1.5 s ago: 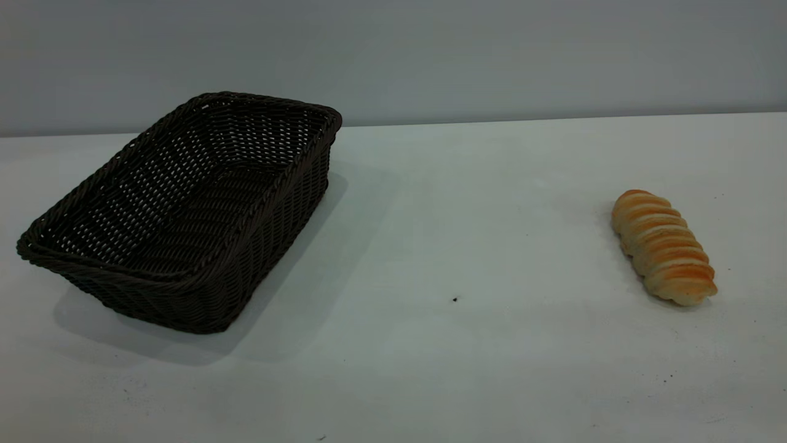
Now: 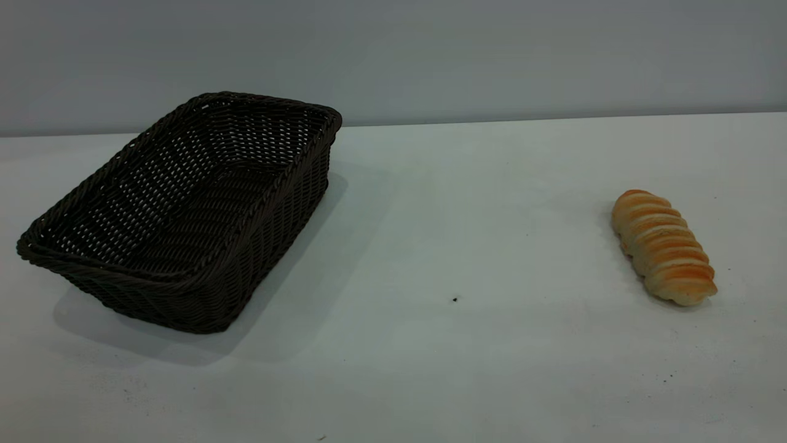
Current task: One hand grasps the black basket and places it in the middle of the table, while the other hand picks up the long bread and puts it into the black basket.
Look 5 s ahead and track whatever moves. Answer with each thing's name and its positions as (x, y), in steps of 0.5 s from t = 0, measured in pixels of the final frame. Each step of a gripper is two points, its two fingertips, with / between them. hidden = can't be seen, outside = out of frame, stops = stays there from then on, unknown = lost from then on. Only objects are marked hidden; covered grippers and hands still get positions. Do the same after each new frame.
black wicker basket: (188, 212) (188, 212) (188, 212) (188, 212) (188, 212) (188, 212) (188, 212) (188, 212) (188, 212) (253, 211) (331, 210)
left gripper: outside outside outside outside outside outside (15, 229)/(48, 195) (51, 263)/(82, 226) (88, 297)/(116, 256) (137, 270)/(163, 244) (188, 231)/(212, 223)

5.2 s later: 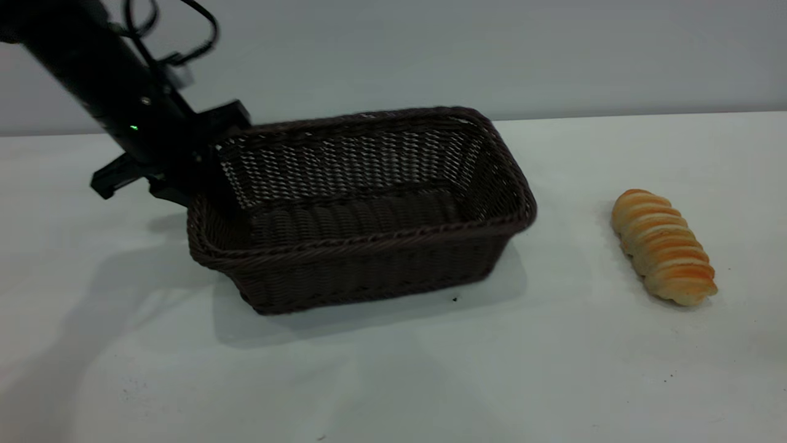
black wicker basket: (362, 209) (353, 219) (345, 229) (336, 238) stops
long ridged bread: (663, 247) (663, 247) (663, 247) (663, 247) (663, 247) (663, 247) (663, 247) (663, 247) (651, 247) (560, 250) (470, 253)
left gripper: (209, 215)/(231, 215) (197, 208)/(226, 207) (186, 201)/(220, 198) (174, 193)/(214, 190) (110, 53)/(158, 52) outside outside outside outside outside outside
right gripper: outside outside outside outside outside outside (751, 188)/(759, 130) (651, 252)/(640, 218) (641, 259)/(623, 236) (594, 202)/(578, 182) (547, 145)/(534, 127)

